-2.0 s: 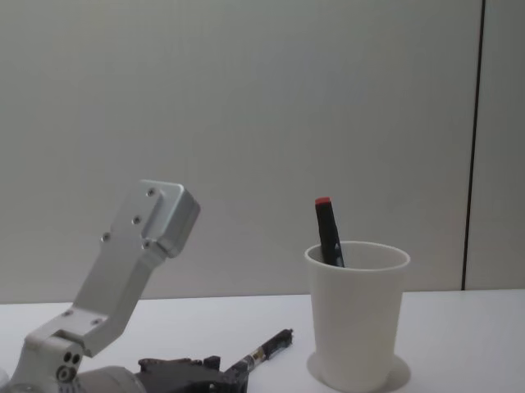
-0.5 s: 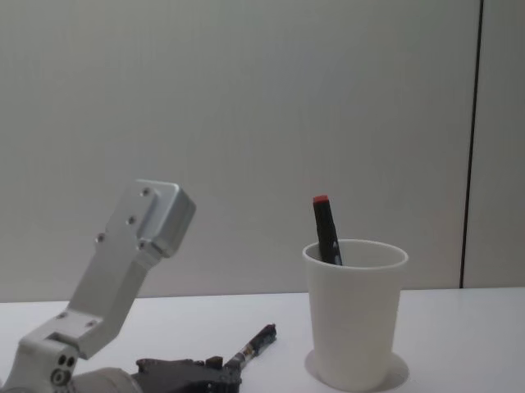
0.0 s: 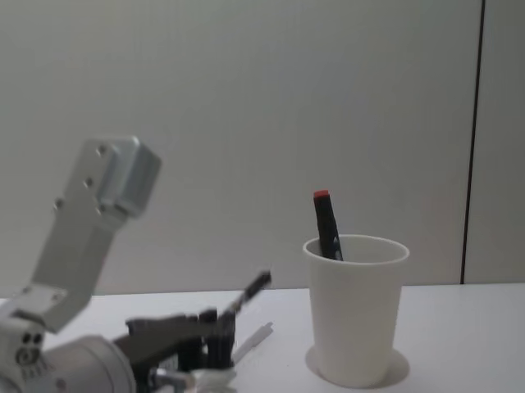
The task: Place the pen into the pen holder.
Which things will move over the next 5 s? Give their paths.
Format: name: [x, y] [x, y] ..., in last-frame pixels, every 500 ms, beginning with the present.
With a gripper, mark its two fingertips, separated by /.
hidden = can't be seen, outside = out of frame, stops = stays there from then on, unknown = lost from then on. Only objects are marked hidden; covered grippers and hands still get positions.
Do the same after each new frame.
black ballpoint pen: [238, 305] [233, 206] [236, 96] [239, 30] [240, 24] [241, 18] stops
left gripper: [212, 315]/[229, 318] [205, 222]/[222, 224] [205, 120]/[225, 119] [207, 56]/[228, 53] [208, 52]/[229, 48] stops
right gripper: outside outside outside outside outside [420, 68]/[490, 59] [374, 43]/[438, 45] [377, 48]/[436, 67] [385, 32]/[432, 78] [384, 5]/[409, 70] [340, 36]/[373, 107]

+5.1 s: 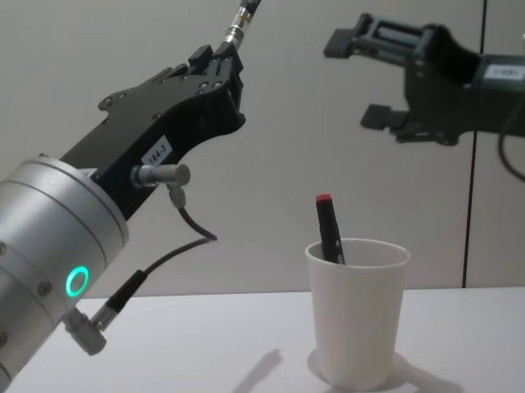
right gripper: [329, 45]/[365, 117] [294, 25]/[330, 102] [277, 0]/[315, 68] [251, 0]/[291, 55] [220, 0]/[261, 52] [208, 0]/[248, 50] [205, 0]/[246, 51] [204, 0]/[245, 51] [208, 0]/[240, 41] [219, 0]/[236, 23] [226, 0]/[236, 10]

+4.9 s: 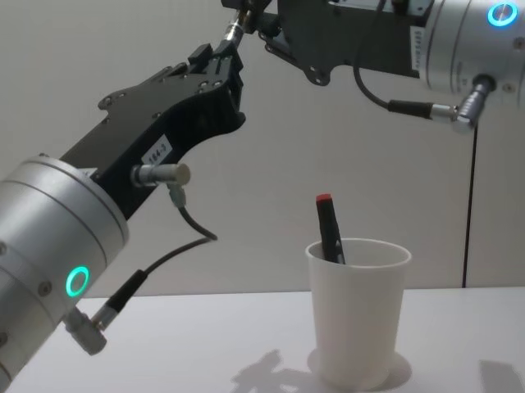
black ballpoint pen: [241, 17] [240, 16] [244, 1] [299, 0] [369, 0] [443, 0] [455, 21] [416, 80] [390, 124] [372, 170] [353, 237]
left gripper: [209, 50]/[231, 47] [205, 52]/[235, 47] [188, 54]/[255, 40] [177, 56]/[267, 39] [172, 57]/[272, 38] stops
right gripper: [226, 0]/[236, 11] [226, 0]/[235, 9] [231, 0]/[240, 0] [287, 0]/[300, 0] [357, 0]/[370, 0] [430, 0]/[444, 0] [440, 11]/[454, 10] [398, 64]/[416, 62] [371, 105]/[391, 103] [353, 127]/[376, 125] [336, 136]/[367, 133]

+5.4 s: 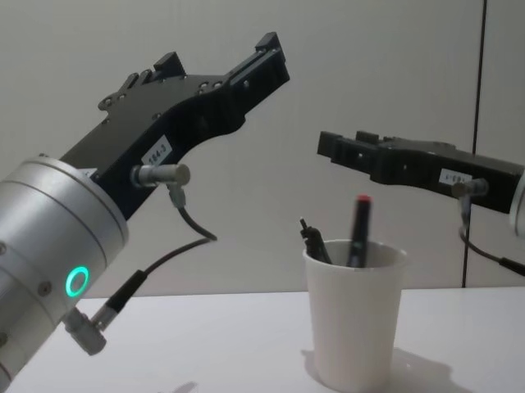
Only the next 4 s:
left gripper: [172, 57]/[272, 38] [172, 57]/[272, 38] [172, 57]/[272, 38] [172, 57]/[272, 38] [182, 77]/[278, 65] [197, 130]/[283, 138] [190, 164]/[268, 185] [187, 167]/[264, 190] [185, 170]/[261, 194]
right gripper: [322, 143]/[359, 140] [326, 121]/[386, 120] [448, 38]/[510, 43] outside outside [486, 112]/[523, 113] [459, 190]/[523, 188] [455, 204]/[523, 196] [451, 215]/[523, 203]

